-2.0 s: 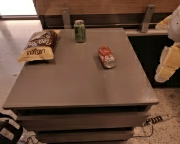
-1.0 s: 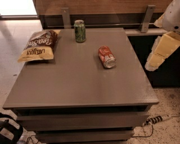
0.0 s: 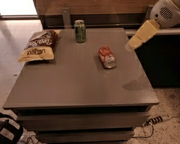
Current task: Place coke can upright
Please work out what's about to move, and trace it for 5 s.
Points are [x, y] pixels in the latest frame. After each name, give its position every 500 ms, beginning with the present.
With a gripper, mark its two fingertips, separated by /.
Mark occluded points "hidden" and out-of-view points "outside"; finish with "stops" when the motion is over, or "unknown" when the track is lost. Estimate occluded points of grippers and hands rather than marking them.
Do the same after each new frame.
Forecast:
robot gripper: [128, 49]/[156, 26] [121, 42]/[151, 24] [115, 36]/[146, 23] [109, 33]/[142, 23] [105, 34]/[138, 26] [101, 36]/[135, 29] [98, 38]/[132, 32] [96, 41]/[129, 35] [93, 44]/[127, 38] [91, 47]/[125, 41] [92, 50]/[126, 44]

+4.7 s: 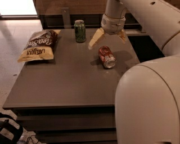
robot gripper: [90, 48]/[124, 42] [92, 50]/[127, 45] [95, 53]/[130, 48] [97, 54]/[132, 49] [96, 53]/[131, 48] [93, 53]/[128, 47] [93, 54]/[127, 47] [94, 55]/[126, 49] [96, 57]/[123, 51] [102, 57]/[117, 53] [102, 57]/[115, 53]

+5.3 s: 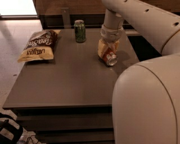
red coke can: [108, 55] [110, 54] [116, 51] [125, 44] [130, 38] [133, 33] [132, 31] [129, 31] [122, 32] [115, 33] [112, 35]
robot gripper: [101, 57]/[115, 52] [103, 56]/[116, 51] [108, 52]/[120, 48] [118, 45]/[128, 41] [124, 39]/[131, 35] [126, 36]/[132, 30] [126, 34]/[130, 27] [123, 35]/[127, 27] [117, 36]/[121, 28] [111, 37]/[115, 29] [108, 39]/[112, 31]

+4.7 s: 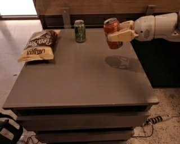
red coke can: [113, 33] [111, 36] [109, 39] [109, 41] [109, 43] [108, 45] [108, 47] [107, 48] [107, 49] stops
robot gripper: [109, 38]/[113, 30] [107, 40]/[111, 32] [105, 42]/[109, 34] [105, 44]/[110, 36] [105, 46]/[109, 39] [104, 48]/[109, 40] [103, 50]/[108, 42] [102, 50]/[107, 44] [102, 51]/[107, 44] stops

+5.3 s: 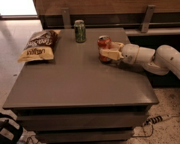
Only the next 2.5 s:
red coke can: [105, 49] [98, 47] [93, 46] [90, 46] stops
robot gripper: [100, 52]/[106, 44] [99, 56]/[107, 43] [99, 58]/[108, 42] [100, 59]/[109, 41] [99, 58]/[108, 41] [99, 58]/[108, 41]

